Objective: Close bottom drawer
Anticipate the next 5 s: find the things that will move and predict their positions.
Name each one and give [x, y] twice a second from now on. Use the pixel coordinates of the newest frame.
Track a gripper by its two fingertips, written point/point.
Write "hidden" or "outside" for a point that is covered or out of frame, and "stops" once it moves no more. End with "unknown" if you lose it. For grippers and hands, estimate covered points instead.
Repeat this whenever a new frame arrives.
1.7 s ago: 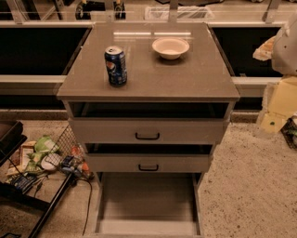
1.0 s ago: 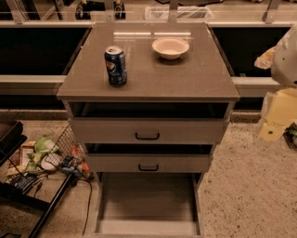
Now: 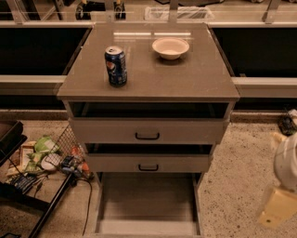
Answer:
robot gripper with yellow fingers: [273, 135]/[261, 225] [262, 173]/[251, 235] [250, 192]/[241, 236] [237, 201]/[231, 236] outside outside outside outside outside outside outside

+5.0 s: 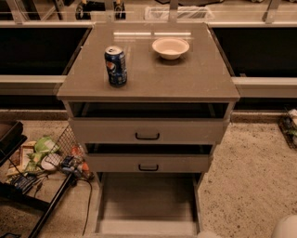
gray drawer with black handle: [148, 209] [148, 209] [148, 209] [148, 203] [148, 196] [148, 191] [148, 186] [148, 181] [148, 177] [149, 175] [149, 173]
robot gripper with yellow fingers: outside outside outside outside outside [149, 228]/[150, 232] [149, 221]/[149, 225] [149, 215]/[150, 218] [154, 205]/[154, 209] [158, 197]/[158, 200] [159, 196]/[160, 198]

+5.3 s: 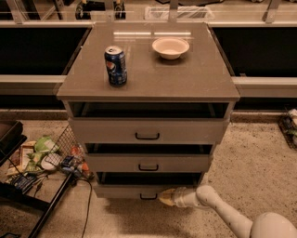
robot gripper with yellow fingers: [159, 196]/[160, 198] [158, 196]/[158, 199] [161, 192]/[156, 207] [165, 186]/[155, 214] [162, 188]/[155, 210] [160, 192]/[156, 205] [160, 198]/[160, 200] [161, 184]/[161, 187] [161, 176]/[162, 180] [162, 178]/[162, 182] [171, 183]/[172, 187]

